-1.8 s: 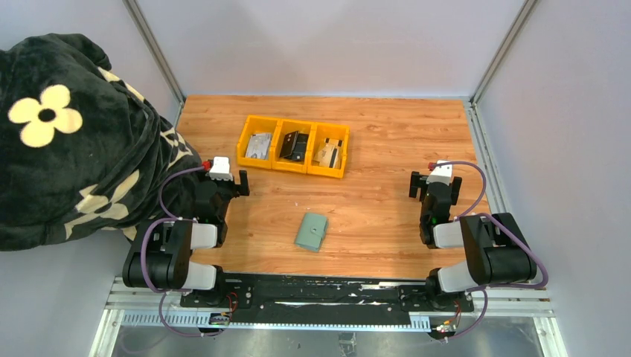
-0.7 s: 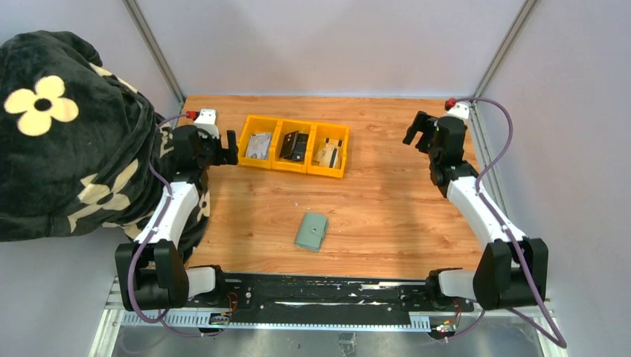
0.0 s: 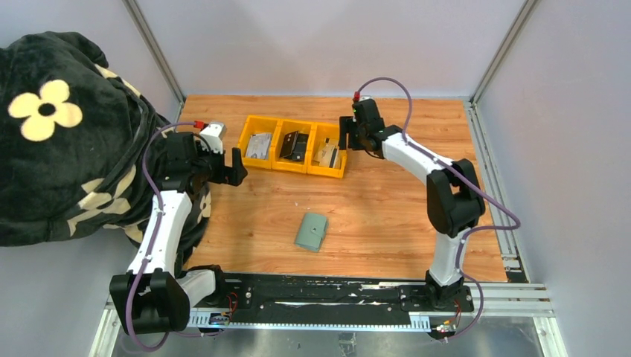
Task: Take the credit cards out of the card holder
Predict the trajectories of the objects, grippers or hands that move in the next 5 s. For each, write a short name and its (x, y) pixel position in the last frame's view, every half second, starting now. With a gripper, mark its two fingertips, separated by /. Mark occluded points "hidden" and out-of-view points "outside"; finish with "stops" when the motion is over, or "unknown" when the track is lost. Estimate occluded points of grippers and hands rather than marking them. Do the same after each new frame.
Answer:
green card holder: (312, 231) (312, 231) (312, 231) (312, 231) (312, 231) (312, 231) (312, 230) (313, 229) (315, 228) (302, 195) (291, 172)
yellow three-compartment bin: (293, 146) (298, 149) (310, 156) (320, 162) stops
robot's left gripper: (222, 165)/(247, 171) (245, 171)/(268, 183) (248, 172)/(271, 186) (244, 175)/(268, 189) (245, 175)/(269, 190) (242, 176)/(266, 192) (242, 176)/(266, 192) (244, 176)/(267, 193) (245, 173)/(268, 189) (251, 169)/(275, 183) (267, 168)/(286, 177)
robot's right gripper: (341, 143)/(360, 143) (343, 149)/(349, 149) (364, 157)/(367, 157) (366, 154)/(387, 154) (306, 225)/(331, 220) (300, 240)/(325, 232) (314, 237)/(339, 228) (304, 239)/(329, 231) (308, 237)/(329, 232) (297, 211)/(316, 203) (281, 187)/(300, 177)

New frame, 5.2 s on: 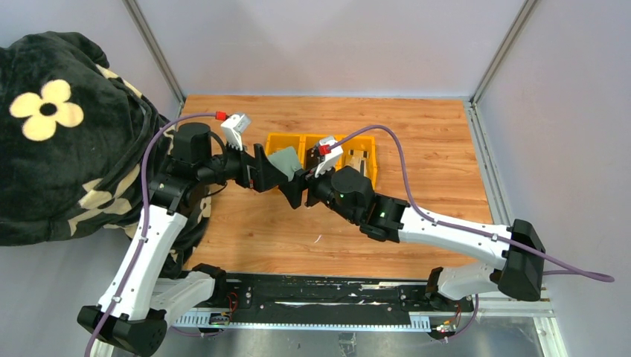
green card holder: (287, 164) (284, 169) (280, 175) (281, 189) (280, 190) (281, 179) (279, 180) (278, 184) (279, 185) (278, 179) (267, 166)
robot's left gripper: (269, 169)/(287, 177) (278, 164)/(281, 165) (273, 171)/(276, 173) (276, 185)/(277, 188) (271, 188)/(275, 196) (271, 192)/(279, 200) (273, 188)/(276, 191) (274, 198)/(275, 201) (272, 196)/(275, 203) (272, 195)/(277, 201) (264, 185)/(267, 186)
robot's right gripper: (280, 184)/(299, 174) (273, 181)/(293, 169) (290, 157)/(307, 144) (279, 179)/(287, 167) (279, 177)/(279, 177) (284, 165)/(285, 163) (279, 159)/(281, 157) (276, 176)/(282, 165) (282, 175)/(281, 173) (279, 168)/(280, 166) (284, 159)/(297, 154)

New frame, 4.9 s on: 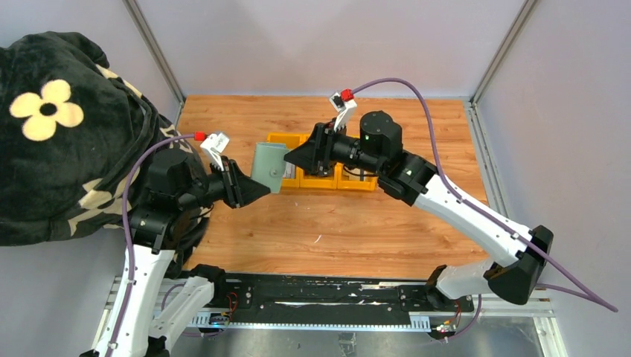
green card holder: (269, 168) (254, 158) (254, 161) (254, 162) (253, 161) (252, 158) (262, 160) (266, 164) (269, 168) (271, 173) (293, 185)
robot's left gripper: (266, 187)/(269, 189) (251, 177)/(256, 178) (253, 180)/(257, 181) (251, 180)/(256, 181) (250, 179)/(255, 181) (249, 177)/(254, 178) (259, 181)/(263, 183) (262, 184)/(266, 187) (265, 188)/(268, 191) (268, 193)/(270, 197) (256, 178)/(272, 198)
robot's right gripper: (284, 158)/(296, 152) (263, 170)/(280, 165) (257, 163)/(272, 160) (259, 164)/(265, 163) (265, 163)/(265, 163) (285, 169)/(288, 169) (284, 183)/(294, 170) (275, 172)/(288, 160) (283, 176)/(288, 170) (286, 173)/(287, 173) (295, 178)/(295, 178)

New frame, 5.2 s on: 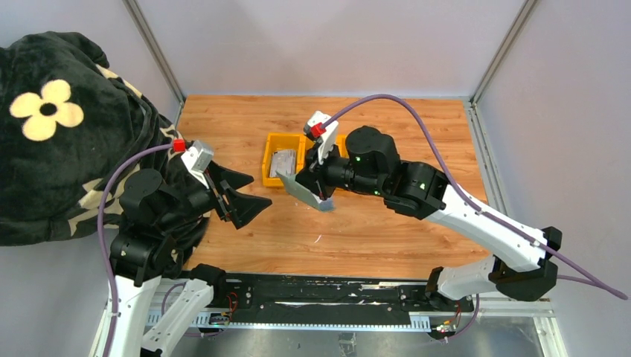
green card holder: (305, 190) (277, 196) (270, 199) (262, 202) (255, 205) (256, 209) (268, 188) stops
robot's left gripper: (255, 179)/(271, 200) (253, 188)/(270, 213) (245, 186)/(263, 203) (241, 184)/(244, 186) (248, 185)/(254, 190) (260, 195)/(260, 195) (265, 182)/(265, 182) (271, 180)/(271, 180) stops
robot's right gripper: (293, 179)/(293, 179) (264, 168)/(264, 168) (247, 176)/(247, 176) (258, 171)/(258, 171) (256, 180)/(256, 180) (247, 198)/(262, 184) (308, 218)/(316, 190) (294, 217)/(300, 191) (292, 213)/(295, 191) (291, 211)/(294, 191) (285, 211)/(288, 194)

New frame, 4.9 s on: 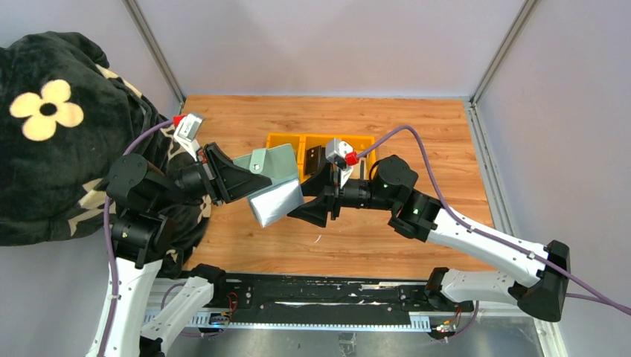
green card holder: (271, 185) (271, 186) (271, 186) (272, 188) (272, 192) (271, 198) (273, 208) (280, 199) (270, 193) stops
robot's left gripper: (271, 180)/(271, 180) (272, 182)/(272, 182) (272, 183)/(272, 183) (272, 185)/(272, 185) (272, 191)/(272, 191) (271, 196)/(271, 196) (265, 193)/(270, 206) (241, 186)/(255, 213) (246, 198)/(257, 226) (250, 196)/(251, 198) (254, 196)/(254, 196)
robot's right gripper: (287, 211)/(290, 193) (284, 210)/(285, 198) (284, 205)/(288, 186) (283, 198)/(287, 176) (284, 192)/(284, 185) (284, 193)/(283, 184) (283, 190)/(283, 190) (291, 190)/(291, 190) (277, 184)/(277, 184) (270, 183)/(270, 183) (271, 189)/(271, 182)

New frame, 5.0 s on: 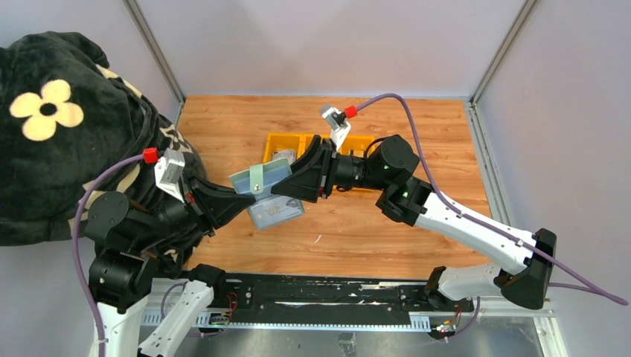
green card holder: (266, 193) (273, 201) (272, 202) (272, 202) (270, 195) (267, 196) (265, 206) (267, 211) (268, 213) (268, 215) (269, 219)
robot's left gripper: (254, 196)/(254, 196) (260, 201)/(260, 201) (260, 206)/(260, 207) (261, 210)/(261, 210) (262, 202)/(262, 224) (257, 206)/(260, 217) (256, 205)/(256, 206) (257, 207)/(257, 207) (258, 211)/(258, 211) stops
robot's right gripper: (271, 189)/(271, 182) (288, 210)/(286, 200) (286, 205)/(285, 200) (284, 197)/(282, 190) (274, 184)/(274, 184) (273, 181)/(273, 181) (270, 201)/(270, 201) (284, 215)/(282, 208) (286, 212)/(285, 208) (280, 202)/(280, 198) (272, 207)/(269, 198)

